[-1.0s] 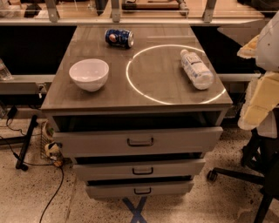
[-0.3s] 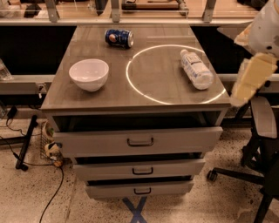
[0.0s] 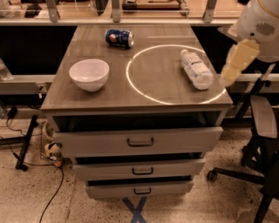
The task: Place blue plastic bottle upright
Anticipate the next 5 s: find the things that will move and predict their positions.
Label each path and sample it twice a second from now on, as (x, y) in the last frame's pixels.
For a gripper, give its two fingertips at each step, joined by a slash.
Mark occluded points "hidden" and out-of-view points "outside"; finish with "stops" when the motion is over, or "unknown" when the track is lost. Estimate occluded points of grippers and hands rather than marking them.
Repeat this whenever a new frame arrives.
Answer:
clear plastic water bottle: (197, 70) (197, 70) (197, 70) (197, 70) (197, 70) (197, 69) (196, 64) (192, 54) (184, 37) (183, 34) (182, 30)
robot gripper with yellow fingers: (224, 83)/(229, 31) (205, 69)/(220, 28) (192, 63)/(212, 31) (186, 68)/(213, 42) (180, 71)/(217, 51) (181, 70)/(206, 58) (180, 64)/(198, 54) (176, 53)/(190, 42) (169, 37)/(178, 23) (169, 34)/(178, 20) (170, 30)/(178, 17)

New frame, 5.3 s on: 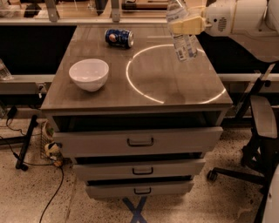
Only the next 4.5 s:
clear plastic water bottle: (181, 28) (177, 27) (173, 29) (169, 34) (168, 39) (166, 44) (164, 46) (163, 47) (170, 47) (168, 47)
robot gripper with yellow fingers: (170, 28)/(178, 14) (167, 27)/(176, 15) (163, 30)/(173, 17) (159, 35)/(171, 21) (158, 41)/(170, 26) (156, 46)/(168, 31) (156, 54)/(172, 33) (156, 63)/(179, 35) (177, 59)/(204, 29) (212, 53)/(249, 19)

